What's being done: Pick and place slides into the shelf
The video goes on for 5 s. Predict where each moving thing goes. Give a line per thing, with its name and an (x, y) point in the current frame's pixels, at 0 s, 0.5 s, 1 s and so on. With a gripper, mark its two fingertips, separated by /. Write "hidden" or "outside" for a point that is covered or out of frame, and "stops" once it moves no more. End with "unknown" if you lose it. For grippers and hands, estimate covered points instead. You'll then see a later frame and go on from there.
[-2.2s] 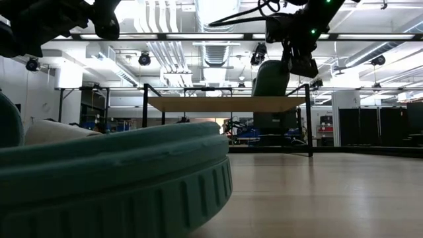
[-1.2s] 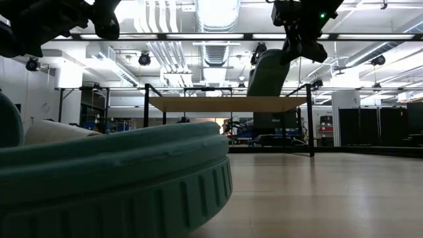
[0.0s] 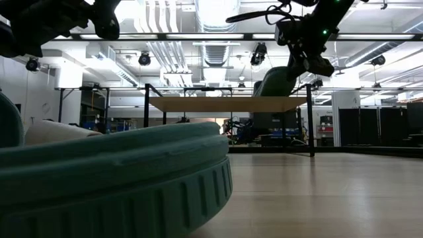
robot's right gripper: (288, 78)/(287, 76) (297, 86)/(293, 80) (289, 71)/(287, 67) (275, 64)/(273, 58) (275, 77)/(274, 72) (274, 85)/(273, 80) (272, 83)/(272, 83) (272, 81)/(272, 80) (273, 82)/(273, 82) (274, 85)/(274, 83) (275, 82)/(275, 77)

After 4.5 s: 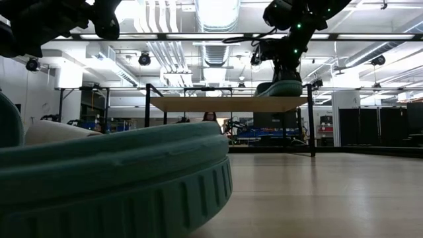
robot's left gripper: outside outside outside outside outside outside outside (137, 1)/outside outside outside (39, 44)/(57, 17)
robot's right gripper: (274, 85)/(274, 83) (275, 82)/(275, 77) (262, 50)/(263, 48) outside outside outside outside outside outside outside outside

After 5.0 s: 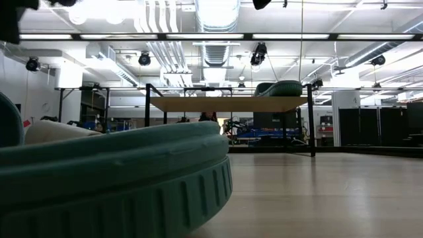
green slide sandal: (96, 176) (96, 176) (96, 176) (100, 179) (108, 181) (105, 171) (107, 130) (119, 73) (130, 17) hidden hidden
robot's left gripper: (39, 44)/(57, 17) outside outside outside outside outside (57, 9)/(57, 9) outside outside outside outside

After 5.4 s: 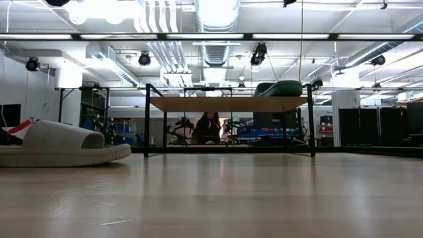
green slide sandal: hidden hidden hidden hidden (175, 1) (183, 3) (196, 7) (189, 5) (173, 2) (170, 1) (167, 0)

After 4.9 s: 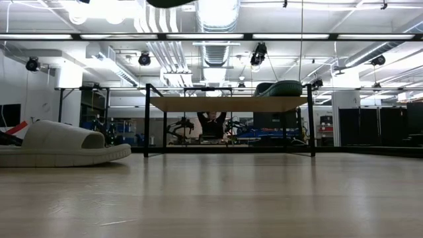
green slide sandal: (169, 0) (162, 0) (163, 0) (161, 0) hidden hidden hidden (202, 7) (201, 7) (201, 7) (207, 8)
robot's left gripper: outside outside outside outside outside (160, 15)/(160, 16) (173, 14)/(173, 15) (173, 13)/(173, 14) (173, 13)/(173, 14) (173, 12)/(173, 13) (174, 9)/(174, 12)

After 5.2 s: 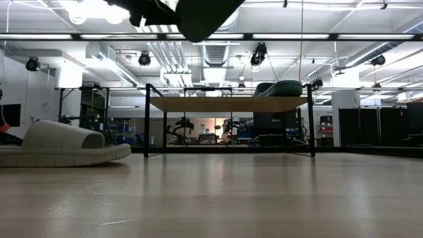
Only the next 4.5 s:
green slide sandal: (210, 8) (226, 11) (237, 17) (238, 31) (241, 52) (244, 71) (236, 73) (236, 75) (239, 79) (241, 82)
robot's left gripper: (169, 13)/(171, 19) (154, 4)/outside (155, 12)/outside (140, 21)/(140, 6) (117, 8)/outside (112, 6)/outside stops
robot's right gripper: outside outside outside (250, 13)/(252, 10) (249, 42)/(250, 39) (254, 63)/(255, 60) (246, 62)/(247, 60) (247, 65)/(248, 62) (246, 70)/(247, 67) (249, 73)/(249, 71)

